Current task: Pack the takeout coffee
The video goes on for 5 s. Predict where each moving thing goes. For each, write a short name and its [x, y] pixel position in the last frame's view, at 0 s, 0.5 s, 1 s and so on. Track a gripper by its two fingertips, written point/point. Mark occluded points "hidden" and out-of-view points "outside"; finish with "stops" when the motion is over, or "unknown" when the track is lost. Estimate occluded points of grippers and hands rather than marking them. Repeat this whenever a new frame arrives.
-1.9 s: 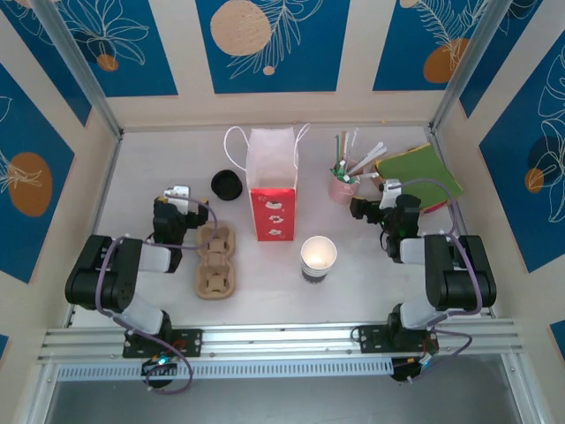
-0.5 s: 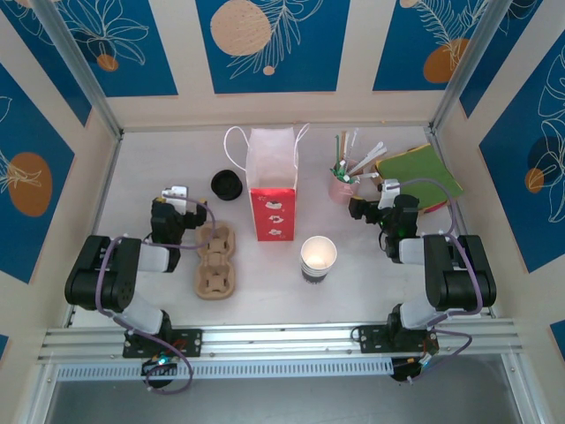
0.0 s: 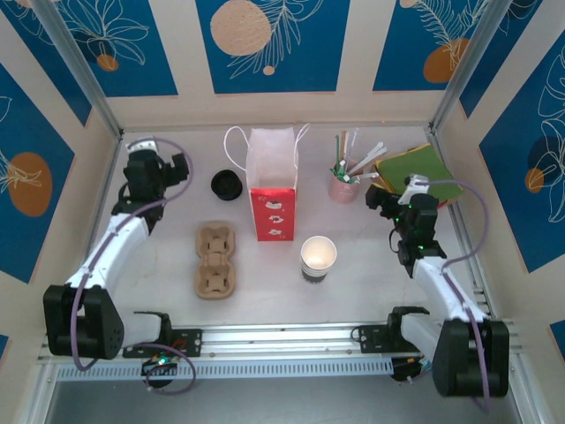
red and white paper bag: [273, 183] [273, 183] [273, 183] [279, 171] [285, 158] [289, 151] stops
stack of paper cups: [318, 261] [318, 261] [318, 261] [318, 261] [318, 261] [317, 260] [315, 260] [314, 260] [314, 257] [334, 245] [353, 236]
single paper cup: [319, 256] [319, 256] [319, 256] [319, 256] [319, 256] [318, 256] [316, 256] [315, 255] [316, 252] [336, 240] [355, 232]
robot's left gripper: [142, 168]/[175, 159] [163, 188]/[191, 173] [199, 214]/[227, 211] [257, 240]/[271, 243] [286, 216]/[298, 217] [286, 201]/[301, 201] [267, 201]/[283, 202] [255, 204]/[273, 205] [251, 203]/[270, 205] [250, 203]/[269, 205] [246, 205]/[266, 207]
robot's right gripper: [376, 186]/[405, 193] [392, 185]/[415, 205] [349, 196]/[379, 208] [333, 224]/[367, 231] [331, 230]/[366, 234] [328, 245]/[342, 246] [329, 249]/[337, 249] [329, 250]/[339, 250] [332, 249]/[335, 249] [350, 239]/[350, 239] [388, 232]/[388, 232]

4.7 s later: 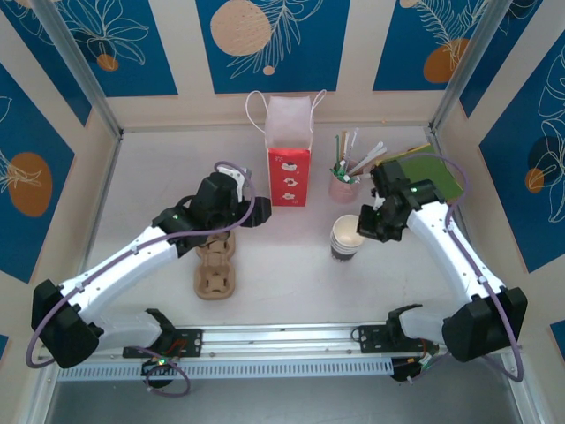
stack of paper cups: [346, 238] [358, 235] [370, 231] [373, 232] [372, 236] [372, 236] [372, 235] [371, 236] [368, 237] stops
single paper cup: [348, 234] [360, 231] [372, 227] [375, 228] [373, 231] [373, 231] [374, 230] [373, 231] [370, 232] stops
robot's left gripper: [248, 204]/[268, 205] [242, 205]/[264, 207] [233, 204]/[265, 207] [232, 205]/[263, 208] [252, 215]/[281, 220] [279, 216]/[308, 223] [290, 215]/[318, 221] [320, 221]/[343, 218] [350, 222]/[368, 213] [355, 227]/[374, 218] [352, 231]/[373, 222]
robot's right gripper: [367, 234]/[367, 234] [394, 231]/[395, 231] [395, 230]/[395, 230] [394, 232]/[395, 232] [389, 232]/[393, 234] [389, 230]/[395, 233] [393, 231]/[393, 231] [394, 231]/[394, 231] [389, 234]/[389, 234] stops

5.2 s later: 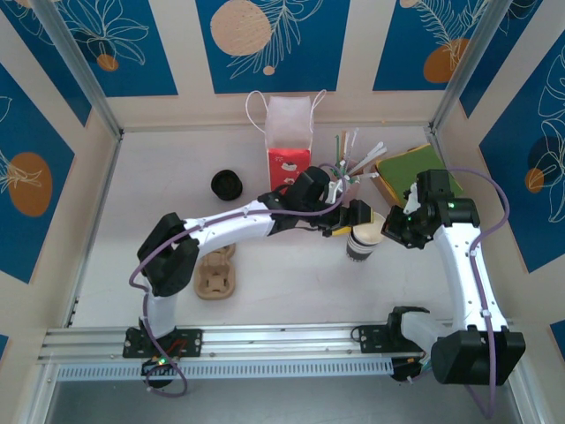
single paper cup: [367, 231] [374, 218] [365, 210] [323, 219] [282, 234] [271, 242] stops
robot's left gripper: [351, 230]/[372, 222] [342, 215]/[368, 212] [299, 190]/[326, 191] [231, 205]/[264, 207] [191, 225]/[226, 226] [177, 233]/[213, 234] [175, 237]/[211, 237] [181, 238]/[217, 240] [193, 228]/[228, 227] [210, 198]/[236, 191] [226, 181]/[240, 178]
robot's right gripper: [387, 234]/[387, 234] [392, 226]/[392, 226] [397, 211]/[398, 211] [342, 215]/[343, 215] [295, 229]/[296, 229] [289, 237]/[289, 237] [284, 238]/[292, 238] [279, 228]/[308, 230] [294, 207]/[327, 212] [301, 196]/[334, 197] [306, 197]/[337, 198]

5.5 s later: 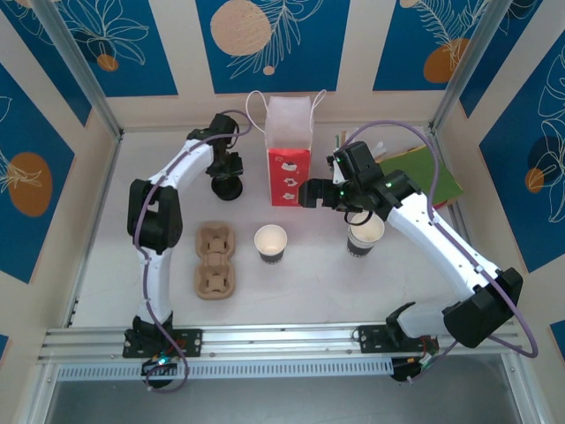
black cup lid: [227, 184] [226, 185] [225, 182] [223, 178] [225, 175] [228, 172] [237, 159] [239, 152] stops
robot's left gripper: [227, 176]/[236, 174] [230, 178]/[237, 177] [233, 178]/[236, 177] [232, 173]/[235, 172] [235, 177]/[237, 176] [233, 170]/[235, 169] [238, 150]/[238, 148] [235, 137]/[235, 135] stops
robot's right gripper: [305, 197]/[336, 200] [305, 197]/[337, 200] [305, 197]/[337, 200] [303, 198]/[335, 201] [295, 198]/[326, 200] [275, 189]/[302, 189] [262, 170]/[280, 177] [245, 156]/[257, 169] [239, 145]/[247, 159] [238, 142]/[245, 155] [237, 142]/[243, 155]

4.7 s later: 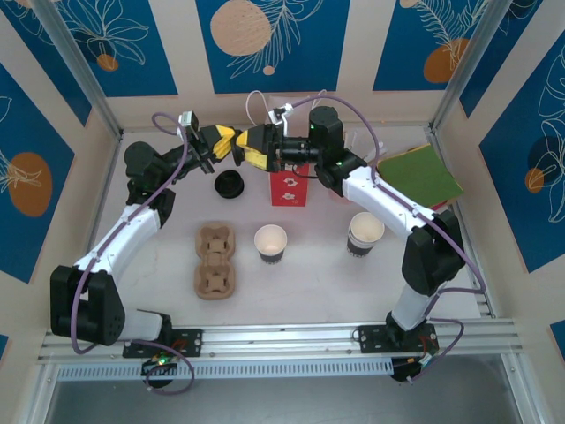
black cup lid: [237, 148] [237, 149] [237, 149] [237, 151] [254, 163] [266, 202] [269, 228] [269, 237] stops
robot's left gripper: [233, 134]/[232, 132] [233, 135]/[232, 133] [234, 138]/[231, 132] [224, 142]/[220, 132] [199, 174]/[209, 156] [184, 215]/[211, 203] [176, 235]/[207, 227] [175, 241]/[206, 232] stops
robot's right gripper: [238, 142]/[244, 155] [237, 141]/[243, 154] [236, 143]/[242, 154] [239, 147]/[246, 158] [253, 160]/[265, 167] [262, 203]/[281, 204] [265, 236]/[286, 231] [262, 238]/[282, 229] [264, 242]/[284, 233] stops

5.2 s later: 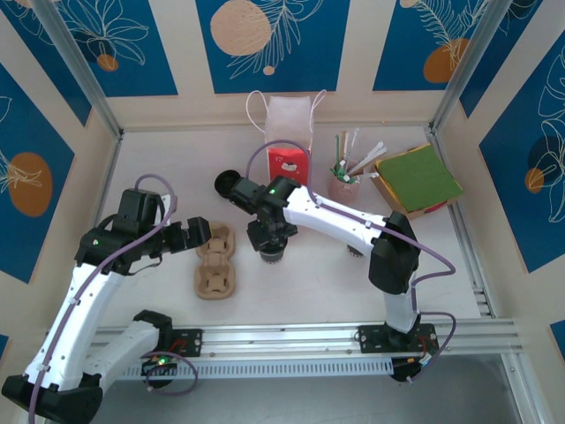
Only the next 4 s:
robot's left gripper: [175, 241]/[207, 232] [175, 241]/[207, 232] [175, 241]/[207, 232] [175, 241]/[207, 232] [175, 241]/[207, 232] [176, 241]/[207, 232] [188, 241]/[215, 232] [218, 238]/[237, 231] [243, 243]/[259, 239]
robot's right gripper: [264, 242]/[284, 233] [263, 241]/[283, 231] [264, 243]/[284, 234] [261, 243]/[281, 233] [261, 245]/[281, 234] [260, 246]/[282, 234] [257, 243]/[284, 230] [278, 232]/[298, 228] [282, 230]/[299, 230]

